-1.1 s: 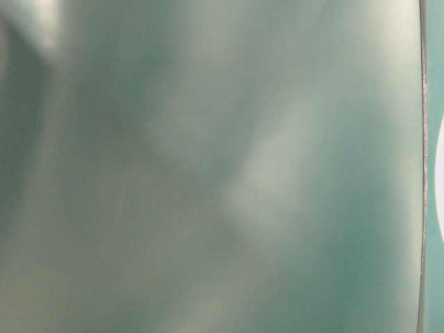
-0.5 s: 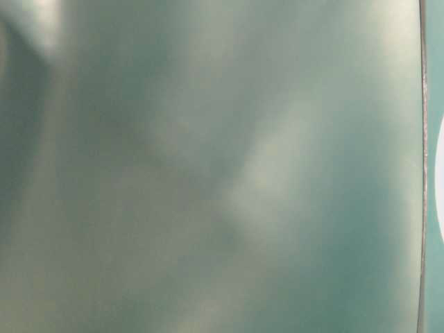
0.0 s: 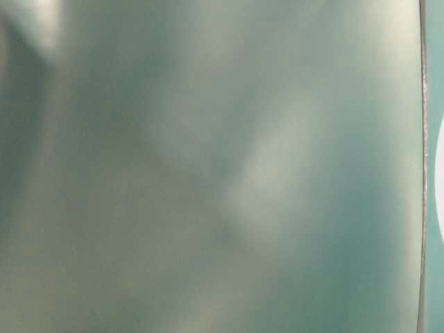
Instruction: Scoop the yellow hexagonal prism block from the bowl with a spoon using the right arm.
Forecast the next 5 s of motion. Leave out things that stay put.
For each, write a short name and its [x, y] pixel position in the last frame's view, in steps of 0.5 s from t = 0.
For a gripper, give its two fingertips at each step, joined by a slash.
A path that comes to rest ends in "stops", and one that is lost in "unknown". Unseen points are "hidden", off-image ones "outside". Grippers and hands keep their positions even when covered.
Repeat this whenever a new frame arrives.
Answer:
red plastic spoon: hidden hidden hidden hidden hidden hidden [430, 23] [427, 72] [429, 91] [432, 96] [433, 120]
robot's right gripper: outside outside outside outside outside outside outside/[397, 8] [412, 63]/[398, 74] outside/[432, 109] outside outside

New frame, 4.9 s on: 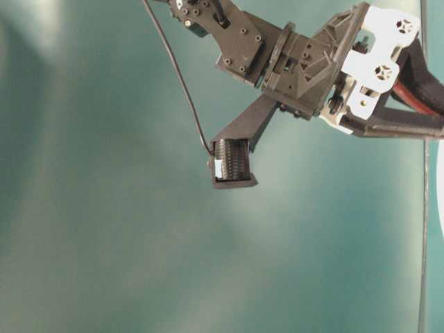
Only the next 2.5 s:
red plastic spoon: [433, 114] [431, 142] [428, 157] [423, 163] [338, 132] [309, 112]
yellow hexagonal block: hidden hidden hidden [436, 232] [345, 185] [314, 161]
robot's right gripper: outside outside/[430, 168] outside/[427, 173] [431, 156]/[413, 157] [316, 114]/[310, 120] [289, 80]/[286, 89]

